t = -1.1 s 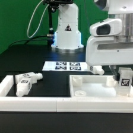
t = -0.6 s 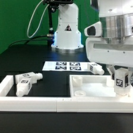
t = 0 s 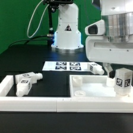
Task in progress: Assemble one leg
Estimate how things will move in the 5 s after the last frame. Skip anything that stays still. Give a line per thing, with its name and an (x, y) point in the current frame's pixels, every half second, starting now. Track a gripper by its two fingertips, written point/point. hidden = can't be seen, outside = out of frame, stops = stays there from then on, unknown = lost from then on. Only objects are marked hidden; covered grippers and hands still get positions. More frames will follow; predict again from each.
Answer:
gripper: (115, 78)/(132, 80) (111, 79)/outside (114, 81)/outside (118, 80)/(130, 79) (121, 78)/(129, 81) (121, 78)/(129, 81) (112, 78)/outside (112, 80)/outside (119, 79)/(130, 80) (119, 78)/(127, 81) (120, 78)/(124, 82)

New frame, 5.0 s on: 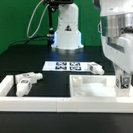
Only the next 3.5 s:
gripper: (120, 78)/(124, 82) (112, 78)/(126, 82) (111, 78)/outside (113, 78)/outside (118, 78)/(128, 80) (121, 77)/(125, 80) (124, 77)/(124, 81) (123, 75)/(126, 82)

